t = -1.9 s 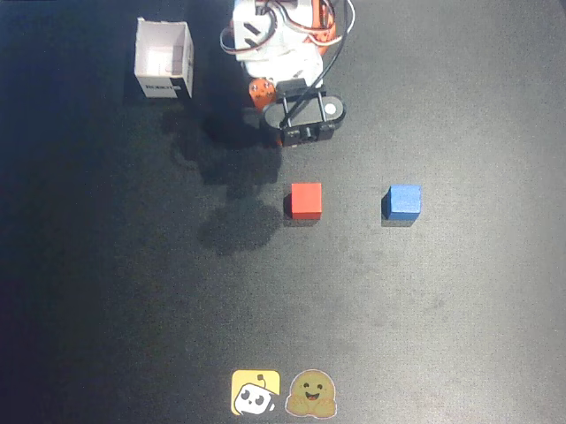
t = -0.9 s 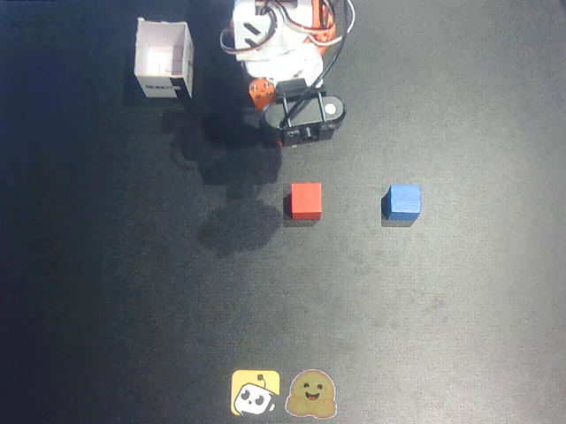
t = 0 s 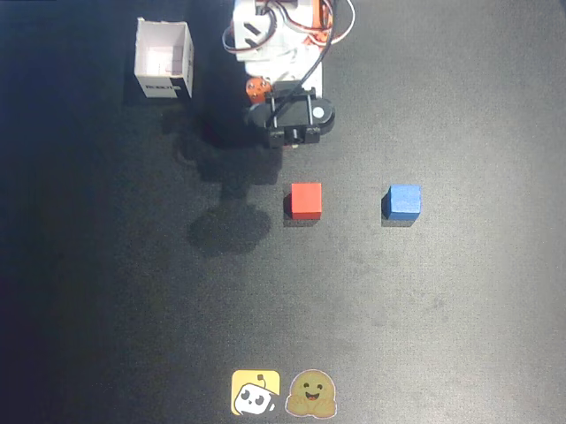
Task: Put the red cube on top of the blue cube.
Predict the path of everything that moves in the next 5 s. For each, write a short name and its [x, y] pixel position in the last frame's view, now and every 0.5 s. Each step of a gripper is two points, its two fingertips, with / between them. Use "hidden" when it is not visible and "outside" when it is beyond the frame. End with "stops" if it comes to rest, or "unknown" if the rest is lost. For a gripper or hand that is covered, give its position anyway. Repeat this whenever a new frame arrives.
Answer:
red cube: [306, 201] [306, 201] [306, 201] [306, 201] [306, 201] [306, 201] [306, 201] [306, 201] [307, 198] [323, 190] [355, 184]
gripper: [289, 145]/[289, 145] [299, 146]/[298, 146] [308, 179]/[294, 180] [321, 200]/[292, 201] [320, 204]/[293, 205] [320, 210]/[292, 211] [319, 207]/[293, 207] [319, 208]/[297, 207] [320, 203]/[297, 202] [333, 199]/[308, 199] [363, 194]/[338, 198]

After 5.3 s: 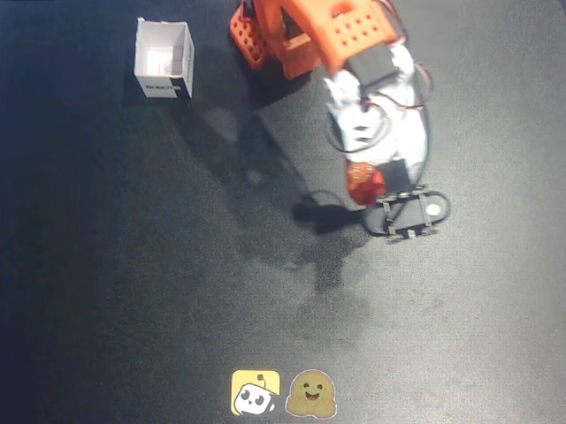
red cube: [385, 185] [396, 185] [408, 185] [412, 185] [411, 187] [407, 188] stops
gripper: [392, 194]/[367, 199] [429, 191]/[405, 197] [429, 191]/[405, 197] [424, 189]/[400, 195] [425, 193]/[402, 198] [421, 194]/[398, 198] [420, 195]/[395, 200] [417, 193]/[387, 198] [420, 194]/[388, 200] [411, 183]/[377, 189] [357, 176]/[357, 176]

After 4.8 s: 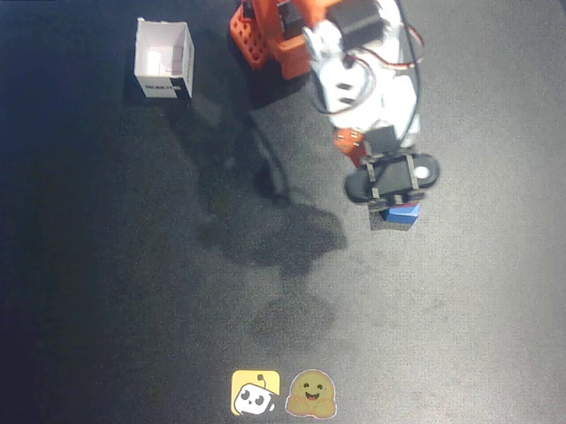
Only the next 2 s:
gripper: [388, 178]/[383, 179] [299, 177]/[298, 177] [278, 161]/[278, 161] [280, 145]/[280, 145] [280, 144]/[280, 144]

